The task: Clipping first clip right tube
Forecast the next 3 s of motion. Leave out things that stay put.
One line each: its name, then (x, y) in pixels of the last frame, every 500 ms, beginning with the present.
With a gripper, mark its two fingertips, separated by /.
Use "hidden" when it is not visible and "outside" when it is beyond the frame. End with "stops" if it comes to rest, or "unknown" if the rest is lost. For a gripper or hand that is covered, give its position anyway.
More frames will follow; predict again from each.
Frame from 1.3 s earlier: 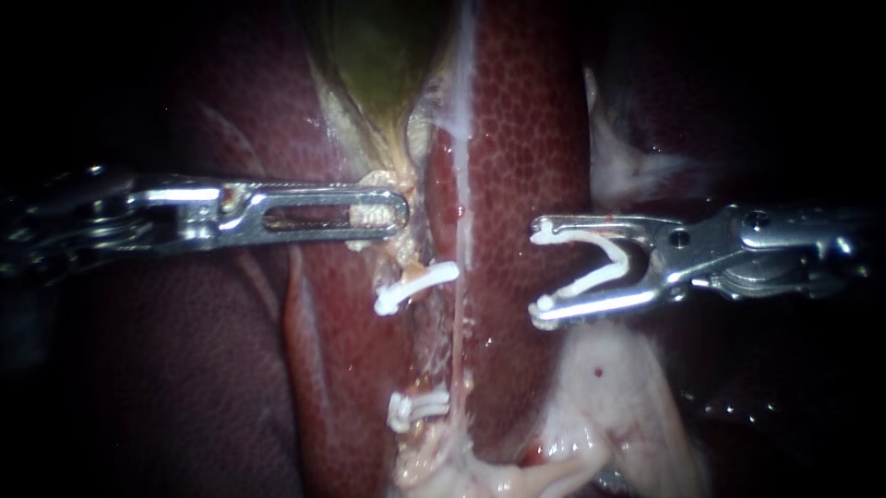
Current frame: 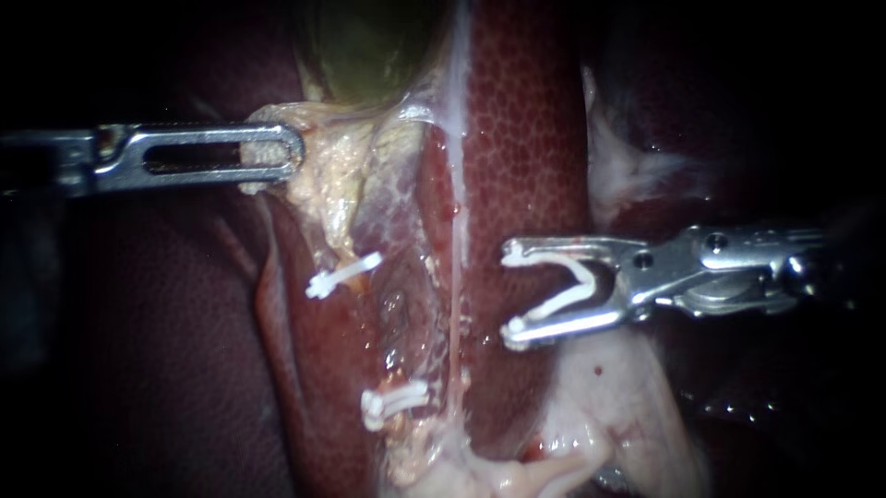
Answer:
white surgical clip: (551, 286) (513, 319) (478, 344) (448, 366) (439, 375) stops
pair of white clips: (395, 404) (395, 404) (395, 404) (393, 405) (387, 410) (383, 419) (386, 418)
right gripper: (504, 249)/(505, 340) (474, 286)/(474, 361) (440, 318)/(442, 386) (409, 347)/(414, 406) (399, 366)/(404, 403) (396, 375)/(398, 392) (397, 372)/(399, 387)

